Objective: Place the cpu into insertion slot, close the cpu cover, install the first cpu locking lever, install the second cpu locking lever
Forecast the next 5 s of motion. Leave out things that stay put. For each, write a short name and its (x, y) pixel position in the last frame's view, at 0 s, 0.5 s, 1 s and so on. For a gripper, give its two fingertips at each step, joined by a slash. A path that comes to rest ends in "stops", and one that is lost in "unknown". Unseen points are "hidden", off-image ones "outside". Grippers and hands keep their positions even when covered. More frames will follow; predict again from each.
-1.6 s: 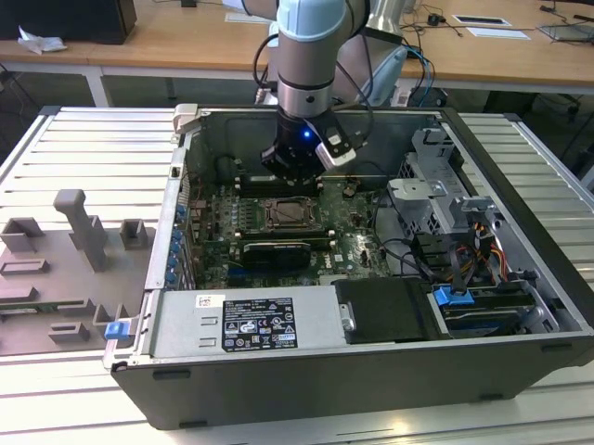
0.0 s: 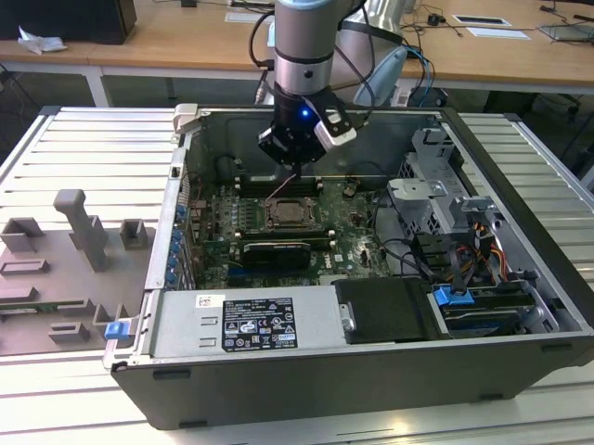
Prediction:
gripper: (295, 179)/(294, 179) (294, 177)/(293, 177) (294, 172)/(293, 172) (292, 173)/(291, 173) (292, 180)/(291, 180) (291, 184)/(291, 184) (292, 188)/(292, 188) (295, 191)/(295, 191) (296, 195)/(296, 195) stops

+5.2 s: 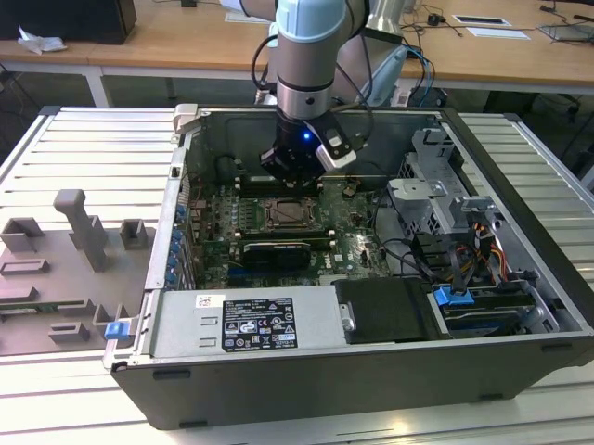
gripper: (296, 198)/(296, 198) (296, 199)/(296, 199) (297, 193)/(297, 193) (298, 196)/(297, 196) (298, 198)/(298, 199) (299, 190)/(299, 190) (300, 195)/(299, 195) (301, 204)/(300, 204) (301, 214)/(300, 214) (301, 218)/(301, 218) (288, 221)/(288, 221)

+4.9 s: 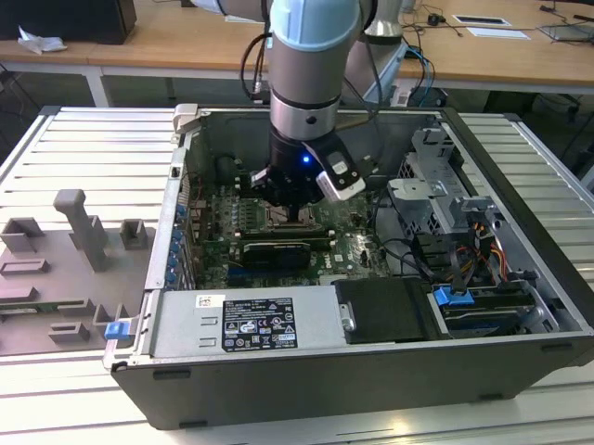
metal cpu locking lever: (288, 217) (287, 221) (287, 224) stops
gripper: (293, 220)/(293, 220) (282, 225)/(282, 225) (279, 228)/(279, 228) (275, 228)/(274, 228) (270, 228)/(270, 228) (268, 228)/(268, 228) (267, 229)/(267, 229) (266, 229)/(265, 230) (265, 231)/(264, 231) (264, 231)/(264, 231) (264, 225)/(264, 225)

